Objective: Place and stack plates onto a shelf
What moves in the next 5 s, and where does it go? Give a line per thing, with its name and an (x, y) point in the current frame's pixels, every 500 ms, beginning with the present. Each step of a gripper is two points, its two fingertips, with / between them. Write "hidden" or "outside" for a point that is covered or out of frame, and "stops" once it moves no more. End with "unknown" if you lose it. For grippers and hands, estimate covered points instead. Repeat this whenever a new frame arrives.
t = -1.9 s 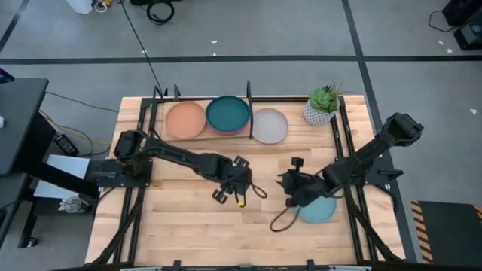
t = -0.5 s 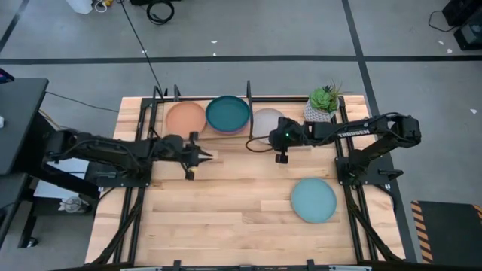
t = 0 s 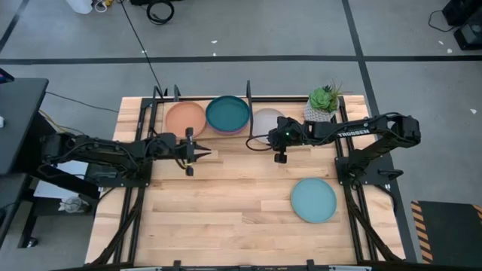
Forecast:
light blue plate: (314, 200) (314, 200) (314, 200) (314, 200) (314, 200) (314, 200) (296, 197) (268, 175) stops
robot's left gripper: (211, 151)/(211, 153) (209, 153)/(210, 155) (211, 151)/(211, 153) (210, 153)/(210, 155) (207, 155)/(207, 157) (209, 159)/(209, 161) (212, 162)/(212, 164) (222, 168)/(220, 175) (242, 165)/(239, 169) (253, 165)/(250, 167) (251, 168)/(249, 169)
robot's right gripper: (267, 145)/(267, 140) (280, 162)/(280, 157) (294, 178)/(294, 174) (300, 182)/(300, 176) (302, 184)/(301, 178) (303, 184)/(302, 180) (292, 178)/(292, 178) (275, 159)/(275, 159) (274, 156)/(274, 156) stops

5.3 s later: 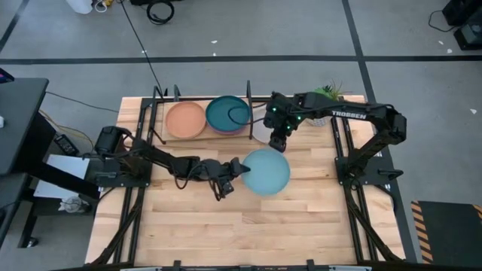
light blue plate: (266, 172) (245, 160) (208, 129) (186, 120) stops
light gray plate: (269, 126) (269, 126) (269, 126) (269, 126) (269, 126) (269, 126) (269, 126) (269, 125) (272, 124) (277, 128) (274, 150)
robot's left gripper: (250, 170)/(249, 171) (231, 166)/(230, 167) (199, 142)/(199, 144) (182, 131)/(182, 134) (180, 131)/(181, 135) (189, 136)/(190, 144) (210, 158)/(209, 165) (212, 159)/(212, 167) (212, 159)/(212, 166) (213, 159)/(212, 166) (219, 163)/(218, 171)
robot's right gripper: (270, 145)/(271, 141) (278, 126)/(280, 120) (279, 125)/(281, 119) (279, 125)/(281, 119) (279, 125)/(281, 119) (279, 126)/(281, 120) (276, 148)/(277, 141) (272, 145)/(274, 139) (271, 145)/(272, 140) (276, 147)/(276, 147) (280, 170)/(280, 170)

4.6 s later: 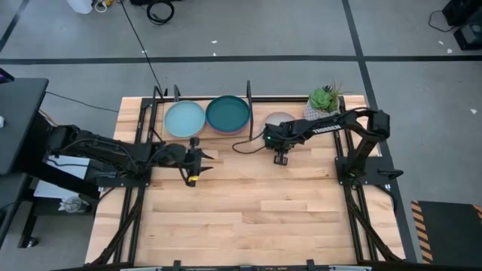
light gray plate: (279, 129) (273, 156) (258, 167) (249, 173) (229, 156) (209, 140) (195, 127) (190, 122) (185, 118) stops
robot's left gripper: (213, 160)/(213, 167) (221, 162)/(220, 171) (238, 164)/(235, 175) (243, 167)/(241, 174) (236, 169)/(235, 172) (212, 149)/(212, 151) (196, 134)/(197, 136) (192, 125)/(192, 127) (196, 122)/(199, 130) (212, 142)/(213, 149) (203, 155)/(204, 160)
robot's right gripper: (277, 149)/(277, 148) (279, 173)/(278, 173) (270, 184)/(270, 183) (264, 190)/(264, 189) (266, 185)/(264, 180) (274, 160)/(274, 153) (272, 164)/(271, 157) (270, 163)/(270, 156) (270, 161)/(270, 154) (272, 165)/(272, 158) (280, 157)/(280, 152)

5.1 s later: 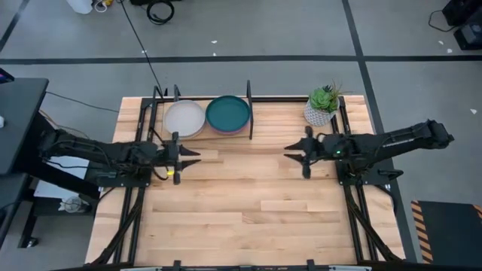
robot's left gripper: (201, 155)/(201, 160) (191, 150)/(192, 155) stops
robot's right gripper: (283, 155)/(283, 149) (296, 146)/(297, 141) (296, 148)/(297, 144) (296, 146)/(297, 142) stops

